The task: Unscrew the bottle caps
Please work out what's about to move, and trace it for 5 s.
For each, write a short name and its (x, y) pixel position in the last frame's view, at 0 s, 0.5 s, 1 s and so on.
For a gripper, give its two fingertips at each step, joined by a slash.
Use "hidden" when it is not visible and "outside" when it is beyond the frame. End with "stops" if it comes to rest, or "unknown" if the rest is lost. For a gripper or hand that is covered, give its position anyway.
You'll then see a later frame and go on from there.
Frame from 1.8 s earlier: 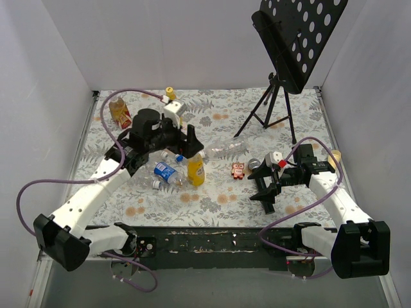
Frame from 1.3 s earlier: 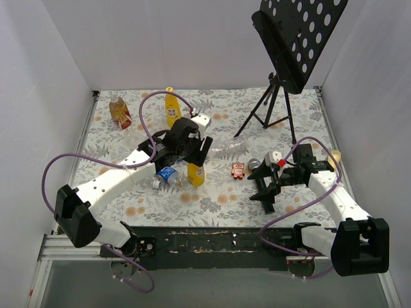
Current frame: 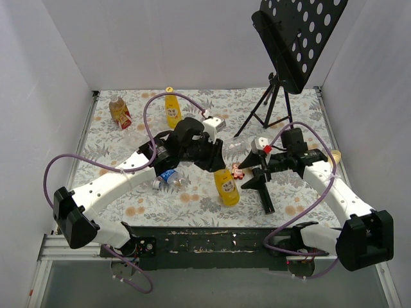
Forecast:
yellow juice bottle: (225, 185) (230, 186) (235, 188) (238, 189) (239, 190) (239, 191) (240, 192) (239, 189) (239, 190) stops
robot's left gripper: (219, 162)/(225, 165) (228, 157)/(234, 160) (222, 150)/(239, 159) (220, 154)/(231, 171) (227, 163)/(232, 177) (230, 172)/(232, 177) (226, 170)/(231, 170) (218, 167)/(233, 166) (218, 170)/(222, 194) (227, 171)/(229, 186) (229, 171)/(230, 183)
robot's right gripper: (240, 186)/(238, 168) (229, 189)/(229, 176) (230, 193)/(229, 182) (235, 199)/(232, 188) (235, 200)/(232, 189) (236, 201)/(233, 189) (235, 201)/(233, 190) (234, 197)/(232, 186) (236, 201)/(233, 189) stops

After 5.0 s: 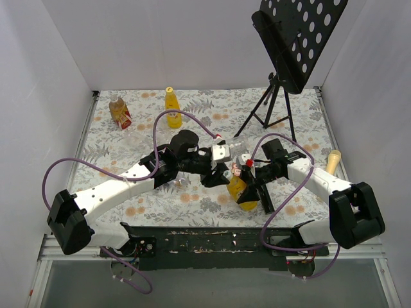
robot's left gripper: (229, 171)/(230, 182) (229, 173)/(230, 178) (226, 173)/(232, 173) (212, 159)/(232, 167) (220, 171)/(224, 194) (229, 171)/(231, 185) (230, 169)/(232, 182) (228, 169)/(230, 181) (228, 174)/(230, 181) (225, 173)/(232, 173) (213, 161)/(232, 172)

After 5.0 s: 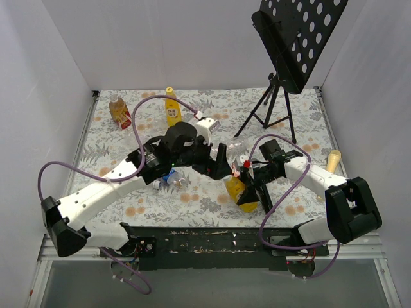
robot's left gripper: (213, 162)/(232, 172) (223, 168)/(227, 194) (229, 173)/(230, 187) (230, 173)/(232, 181) (233, 169)/(234, 169) (215, 165)/(226, 188) (228, 172)/(229, 190) (229, 175)/(230, 182) (228, 174)/(232, 176) (222, 168)/(239, 172) (220, 168)/(224, 197)

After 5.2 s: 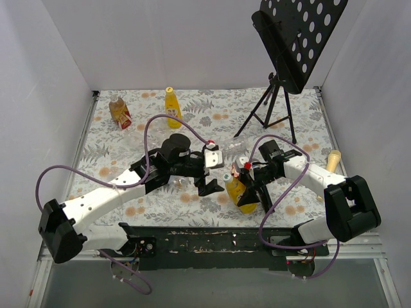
robot's left gripper: (222, 165)/(225, 190) (228, 168)/(228, 185) (230, 175)/(230, 182) (229, 174)/(235, 176) (221, 170)/(237, 172) (215, 170)/(220, 198) (227, 170)/(228, 192) (230, 174)/(230, 182) (229, 172)/(234, 175) (227, 171)/(234, 172) (217, 167)/(229, 188)

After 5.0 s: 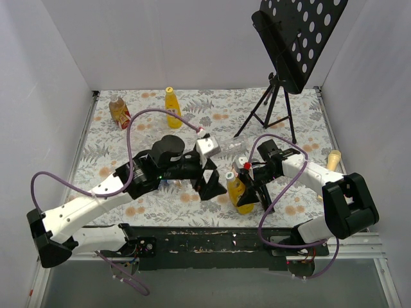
robot's left gripper: (217, 168)/(228, 190) (228, 172)/(230, 191) (233, 171)/(234, 183) (233, 174)/(233, 184) (232, 175)/(233, 182) (224, 174)/(230, 174) (222, 171)/(229, 171) (212, 164)/(224, 185) (228, 163)/(231, 183) (230, 172)/(231, 181) (228, 172)/(232, 177)

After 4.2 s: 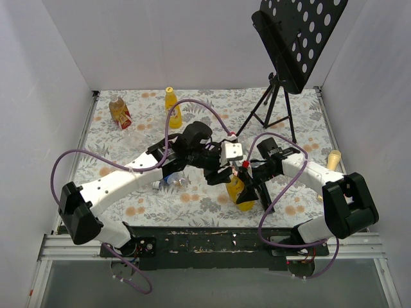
robot's left gripper: (229, 166)/(231, 181) (230, 174)/(231, 181) (227, 174)/(233, 176) (224, 172)/(236, 173) (206, 168)/(225, 180) (213, 158)/(223, 185) (218, 151)/(225, 177) (228, 158)/(231, 178) (230, 172)/(230, 179) (227, 171)/(232, 173) (225, 165)/(234, 164)

